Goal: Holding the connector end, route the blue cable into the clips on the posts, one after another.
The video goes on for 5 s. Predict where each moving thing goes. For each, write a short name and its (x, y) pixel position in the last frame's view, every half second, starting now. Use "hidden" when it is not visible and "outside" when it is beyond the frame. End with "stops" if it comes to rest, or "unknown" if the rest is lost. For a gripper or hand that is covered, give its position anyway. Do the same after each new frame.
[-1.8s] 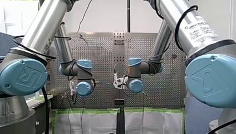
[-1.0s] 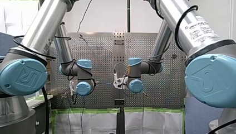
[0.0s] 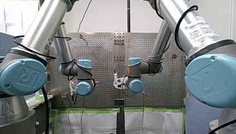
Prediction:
robot's left gripper: (93, 82) (93, 82) (93, 82) (93, 82) (93, 82) (93, 82) (92, 83) (92, 86) (92, 86) (92, 86) (91, 82)
robot's right gripper: (126, 79) (126, 79) (126, 79) (126, 79) (126, 79) (126, 79) (126, 79) (126, 79) (129, 86) (131, 91) (128, 79)

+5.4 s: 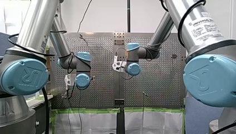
blue cable: (81, 93) (79, 88) (76, 83) (73, 77) (70, 72) (69, 69) (67, 66) (67, 66) stops
robot's left gripper: (87, 78) (86, 71) (87, 59) (83, 48) (79, 42) (75, 39) (73, 33) (74, 31) (74, 34) (75, 38) (75, 36)
robot's right gripper: (124, 65) (118, 56) (113, 52) (110, 49) (107, 43) (106, 38) (104, 35) (104, 32) (105, 34) (104, 37) (104, 37)

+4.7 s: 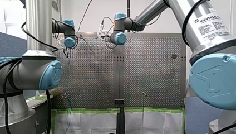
blue cable: (69, 69) (66, 67) (68, 67) (70, 66) (71, 66) (71, 65) (67, 66) (64, 66) (68, 65) stops
robot's right gripper: (105, 37) (104, 36) (104, 34) (103, 35) (105, 33) (106, 32) (106, 32) (105, 31) (104, 30) stops

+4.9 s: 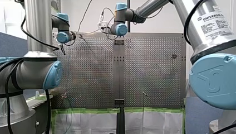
blue cable: (68, 65) (69, 66) (69, 66) (68, 67) (66, 67) (66, 69) (67, 70) (67, 69) (66, 69) stops
robot's left gripper: (74, 35) (74, 37) (75, 35) (75, 35) (75, 36) (75, 35) (77, 41) (76, 40) (75, 39) (75, 38) (74, 42)
robot's right gripper: (104, 29) (105, 30) (104, 30) (104, 32) (105, 31) (106, 35) (108, 36) (109, 35) (111, 33) (113, 35) (116, 36)

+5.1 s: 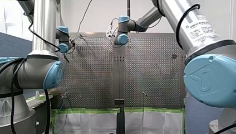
blue cable: (65, 70) (65, 70) (63, 70) (63, 70) (62, 67) (62, 67) (67, 66) (74, 66) (77, 66) stops
robot's left gripper: (74, 42) (73, 42) (73, 41) (74, 39) (70, 31) (69, 37) (72, 41) (77, 37) (80, 35) (82, 37) (82, 40)

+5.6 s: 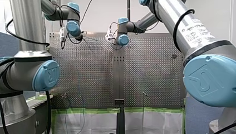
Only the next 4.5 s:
robot's left gripper: (81, 37) (79, 33) (79, 34) (79, 34) (80, 33) (84, 33) (86, 38) (87, 36) (89, 37) (89, 37)

